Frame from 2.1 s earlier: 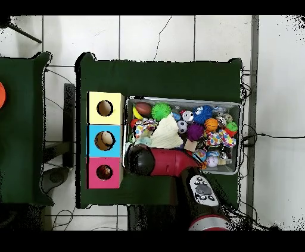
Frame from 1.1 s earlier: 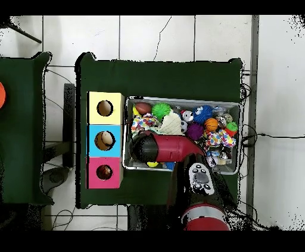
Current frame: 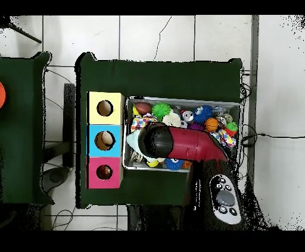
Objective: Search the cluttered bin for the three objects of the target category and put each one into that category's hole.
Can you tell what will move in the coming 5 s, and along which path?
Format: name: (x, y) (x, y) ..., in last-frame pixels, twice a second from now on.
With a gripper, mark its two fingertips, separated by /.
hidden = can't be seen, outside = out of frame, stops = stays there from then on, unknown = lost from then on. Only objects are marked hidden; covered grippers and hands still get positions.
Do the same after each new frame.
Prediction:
gripper: (158, 126)/(168, 129) (164, 122)/(174, 125) (170, 116)/(180, 118) (178, 120)/(188, 122) (191, 124)/(200, 126) (197, 128)/(206, 130) (205, 134)/(215, 136) (215, 141)/(224, 144) (219, 143)/(228, 146) (221, 137)/(229, 141) (222, 138)/(222, 138)

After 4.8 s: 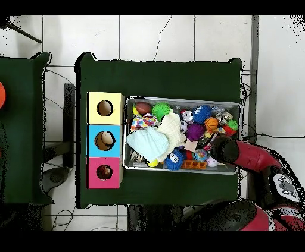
polka dot cloth: (224, 137) (217, 138) hidden (203, 133) (202, 133) (201, 132) (200, 133) (198, 134) (197, 135) (196, 135) (194, 137)
small orange basketball: (211, 125) (208, 123) (199, 123) (197, 122) (194, 120) (187, 115) (184, 112) stops
blue spiky ball: (202, 114) (201, 113) (196, 113) (196, 113) (197, 113) stops
purple spiky ball: (195, 131) (193, 131) (187, 132) stops
plush strawberry: (231, 127) (229, 128) (219, 128) (218, 128) (217, 126) (216, 126) (215, 128) (211, 131) (209, 133) (208, 134) (207, 136)
gripper: (220, 137)/(226, 140) (220, 137)/(220, 137) (209, 132)/(209, 132) (209, 131)/(209, 131) (205, 131)/(205, 131) (204, 133)/(205, 133) (205, 137)/(205, 137) (201, 138)/(201, 139) (198, 140)/(198, 140) (197, 140)/(197, 140) (195, 141)/(195, 141)

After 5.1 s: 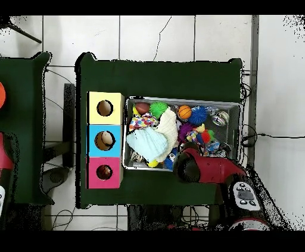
polka dot cloth: (194, 137) (193, 138) (193, 138) (194, 138) (194, 138) (195, 138) (195, 136) (194, 136) (193, 139) (193, 142) (192, 144)
gripper: (193, 141)/(194, 141) (193, 142)/(193, 142) (193, 143)/(193, 143) (194, 142)/(194, 142) (194, 142)/(194, 142) (195, 141)/(195, 141) (196, 141)/(196, 141) (195, 140)/(195, 140) (193, 144)/(193, 144) (193, 147)/(193, 147) (195, 147)/(195, 147)

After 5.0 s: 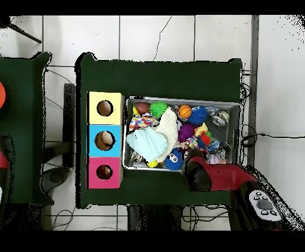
polka dot cloth: (192, 144) (197, 143) (201, 145) (203, 148) (204, 148) (205, 146) (207, 141) (208, 136) (206, 137) (204, 142) (204, 147)
plush strawberry: (205, 139) (207, 137) (210, 138) (210, 138) (209, 138) (209, 136) (211, 133) (211, 133) (210, 133) stops
gripper: (195, 147)/(195, 147) (199, 146)/(199, 146) (203, 150)/(204, 150) (203, 152)/(203, 152) (199, 150)/(207, 151) (202, 150)/(210, 151) (206, 147)/(215, 148) (207, 142)/(217, 143) (207, 139)/(216, 140) (203, 143)/(212, 145) (201, 153)/(210, 155)

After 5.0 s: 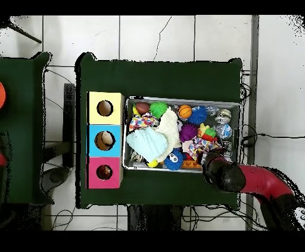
light blue cloth: (148, 144) (148, 144) (148, 144) (148, 144) (148, 144) (148, 144) (148, 144) (147, 143) (148, 141) (150, 141) (155, 141)
cream cloth: (167, 132) (167, 132) (167, 132) (167, 132) (167, 131) (167, 130) (167, 129) (168, 128) (170, 129) (174, 128) (178, 127)
gripper: (201, 152)/(210, 155) (198, 149)/(207, 151) (195, 150)/(205, 152) (187, 149)/(197, 150) (175, 145)/(184, 146) (168, 143)/(177, 143) (164, 138)/(173, 138) (163, 132)/(172, 132) (167, 134)/(176, 133) (172, 133)/(180, 132) (183, 134)/(183, 134)

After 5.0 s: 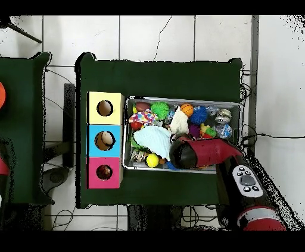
light blue cloth: (156, 141) (166, 137) (181, 135) (187, 133) (191, 132) (202, 130) (216, 132) (219, 134) (218, 135) (211, 131) (201, 123)
cream cloth: (179, 127) (185, 132) (194, 134) (198, 133) (201, 133) (209, 132) (220, 134) (221, 135) (221, 136) (217, 133) (206, 127)
polka dot cloth: hidden hidden hidden hidden hidden (209, 153) (208, 153) (207, 154) (207, 154) (203, 155) (193, 154)
purple spiky ball: (193, 131) hidden hidden hidden hidden hidden (199, 128) (199, 128) (199, 128) hidden hidden
gripper: (183, 134)/(183, 134) (193, 134)/(193, 134) (215, 133)/(215, 133) (220, 133)/(220, 133) (217, 135)/(217, 135) (228, 140)/(228, 140) (243, 149)/(243, 149) (240, 155)/(240, 155) (238, 155)/(238, 155) (227, 150)/(227, 150) (212, 139)/(212, 139)

